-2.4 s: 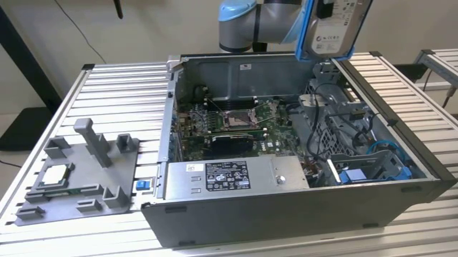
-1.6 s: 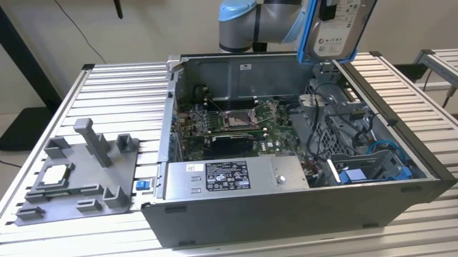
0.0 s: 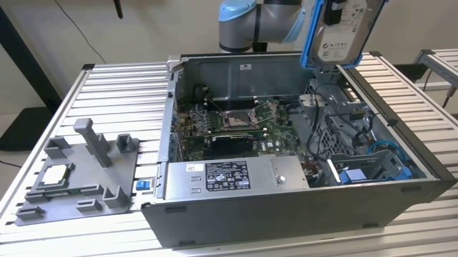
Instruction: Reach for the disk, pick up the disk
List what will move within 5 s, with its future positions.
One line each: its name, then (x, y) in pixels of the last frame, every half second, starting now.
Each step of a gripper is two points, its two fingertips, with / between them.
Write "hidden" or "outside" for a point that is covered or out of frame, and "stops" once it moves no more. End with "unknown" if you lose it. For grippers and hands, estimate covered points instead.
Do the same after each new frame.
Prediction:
hard disk in blue caddy: (343, 26) (346, 29) (347, 30) (348, 31) (351, 32) (353, 34) (355, 36) (358, 39) (363, 41) (368, 43) (373, 46)
gripper: (327, 24)/(327, 24) (329, 26)/(329, 26) (330, 27)/(330, 27) (332, 29)/(332, 29) (333, 30)/(333, 30) (335, 31)/(335, 31) (337, 34)/(337, 34) (340, 36)/(340, 36) (344, 39)/(344, 39) (349, 42)/(349, 42) (354, 45)/(354, 45)

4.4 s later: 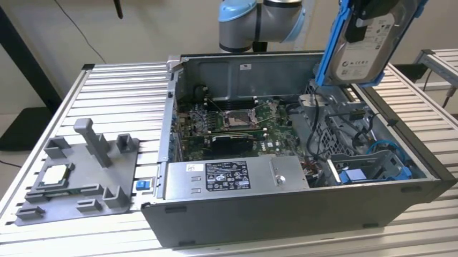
hard disk in blue caddy: (367, 43) (372, 45) (377, 48) (382, 50) (388, 52) (392, 56) (397, 59) (401, 62) (406, 66) (411, 70) (416, 75)
gripper: (348, 41)/(348, 41) (353, 45)/(353, 45) (357, 48)/(357, 48) (361, 52)/(361, 52) (365, 56)/(365, 56) (369, 60)/(369, 60) (373, 63)/(373, 63) (377, 68)/(377, 68) (382, 72)/(382, 72) (386, 77)/(386, 77) (390, 82)/(390, 82)

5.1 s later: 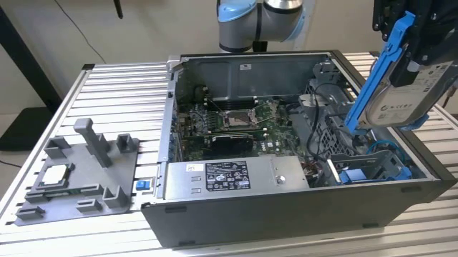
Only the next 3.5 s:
hard disk in blue caddy: (417, 76) (419, 81) (420, 88) (422, 96) (419, 101) (417, 106) (414, 111) (411, 116)
gripper: (391, 83)/(391, 83) (393, 88)/(393, 88) (395, 94)/(395, 94) (397, 102)/(397, 102) (395, 110)/(395, 110) (392, 116)/(392, 116) (389, 121)/(389, 121) (386, 124)/(386, 124)

